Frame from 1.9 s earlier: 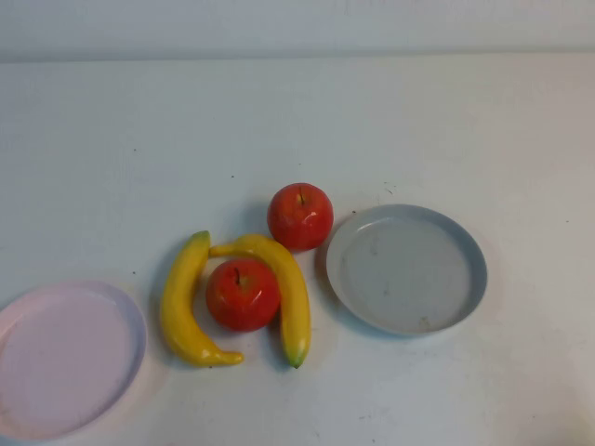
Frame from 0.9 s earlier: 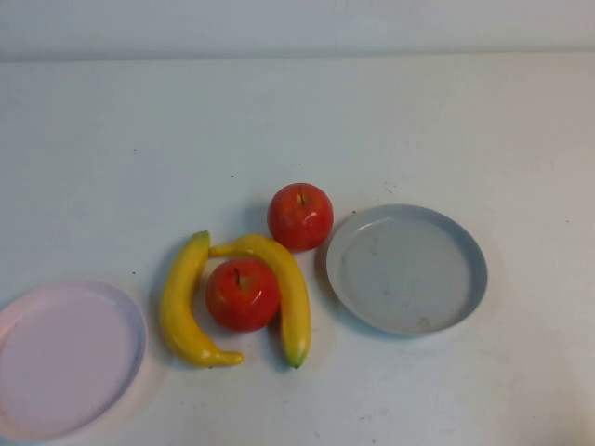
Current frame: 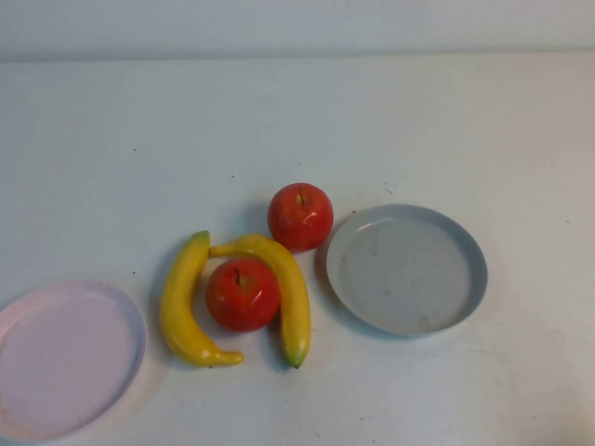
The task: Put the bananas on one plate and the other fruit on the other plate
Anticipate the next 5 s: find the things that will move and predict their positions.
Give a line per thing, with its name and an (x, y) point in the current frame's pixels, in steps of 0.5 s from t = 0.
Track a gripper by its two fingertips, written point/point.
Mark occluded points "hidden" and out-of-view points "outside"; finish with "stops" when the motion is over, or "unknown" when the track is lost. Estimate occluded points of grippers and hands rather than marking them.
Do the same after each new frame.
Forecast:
red apple: (243, 295) (243, 295) (243, 295) (243, 295) (243, 295) (244, 296) (243, 294) (233, 281) (208, 289) (125, 316) (72, 340)
robot's left gripper: outside (3, 358)/(3, 358) (169, 292)/(169, 292) (223, 256)/(266, 289) (226, 253)/(271, 289) (227, 266)/(270, 302) (226, 271)/(265, 301) (213, 252)/(259, 278) (183, 254)/(232, 276) (44, 316)/(99, 332) (50, 297)/(112, 313)

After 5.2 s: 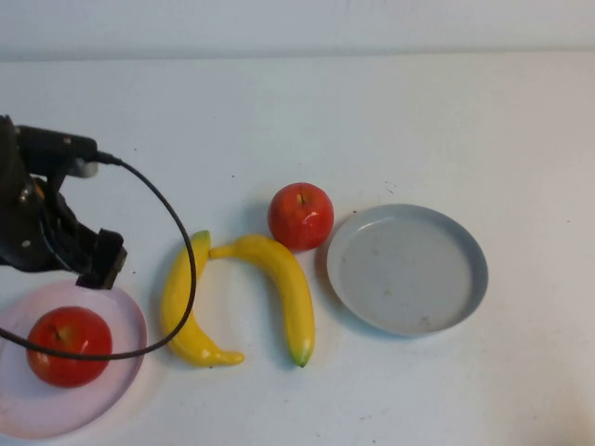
red apple: (69, 347) (74, 334) (70, 336) (73, 343) (69, 343) (70, 344) (73, 343) (79, 336) (86, 327) (87, 328) (86, 332)
red apple: (300, 216) (300, 216) (300, 216) (300, 216) (298, 219) (207, 234) (60, 333) (7, 387) (16, 385) (18, 389) (18, 390)
robot's left gripper: (42, 264)/(108, 279) (227, 193)/(277, 223) (289, 175)/(332, 206) (288, 189)/(329, 221) (291, 191)/(325, 218) (208, 166)/(255, 197) outside/(60, 316) outside/(17, 364) outside/(46, 363) outside/(30, 326) outside

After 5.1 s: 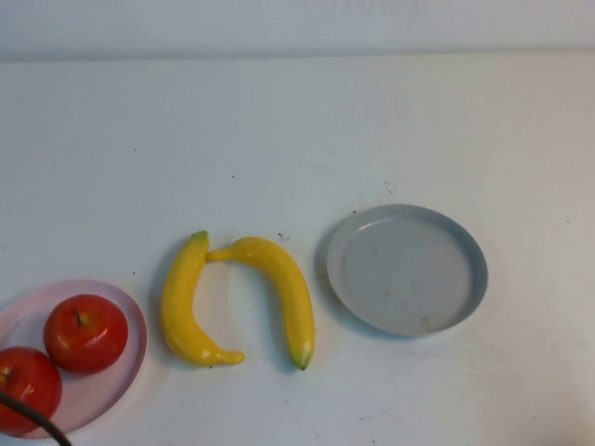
robot's right gripper: outside outside outside outside outside outside outside outside (585, 352)/(585, 352) (345, 303)/(350, 300) (269, 283)/(294, 265)

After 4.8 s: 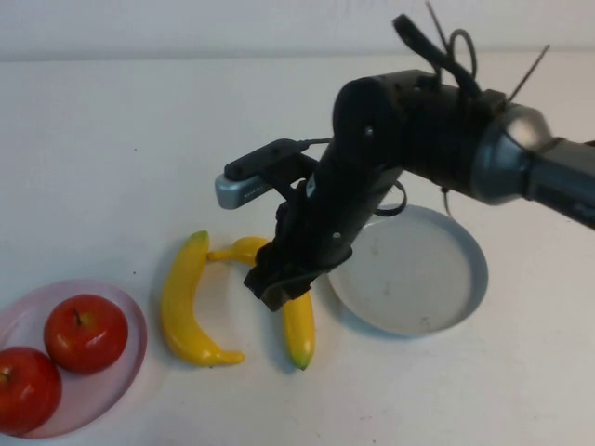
yellow banana: (284, 285) (284, 285) (286, 283) (317, 261) (428, 242) (432, 252) stops
yellow banana: (185, 309) (185, 309) (185, 309) (185, 309) (185, 309) (185, 309) (185, 309) (185, 309) (192, 305) (199, 302) (205, 289)
robot's right gripper: (271, 298)/(295, 281) (264, 277)/(290, 260) (272, 294)/(300, 274) (294, 247)/(318, 234) (423, 240)/(450, 234) (419, 261)/(451, 255) (313, 247)/(347, 233) (167, 303)/(200, 283) (161, 294)/(197, 278) (174, 310)/(210, 292) (189, 304)/(214, 290)

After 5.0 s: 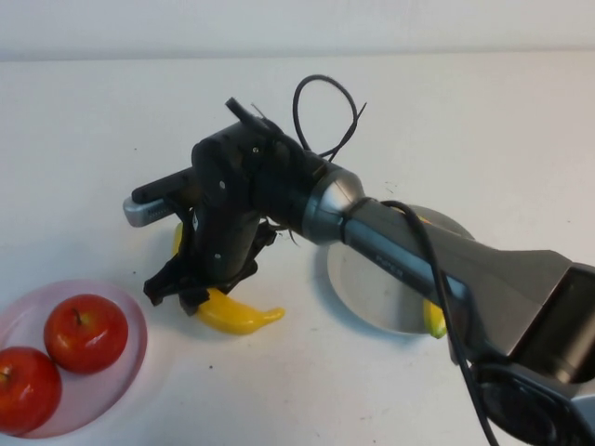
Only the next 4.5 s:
yellow banana: (205, 289) (342, 237) (379, 266) (376, 263) stops
robot's right gripper: (189, 304)/(214, 290) (315, 243)/(342, 235) (358, 266)/(391, 262) (353, 245)/(388, 239) (464, 267)/(465, 267) (547, 363)/(547, 363) outside outside outside outside

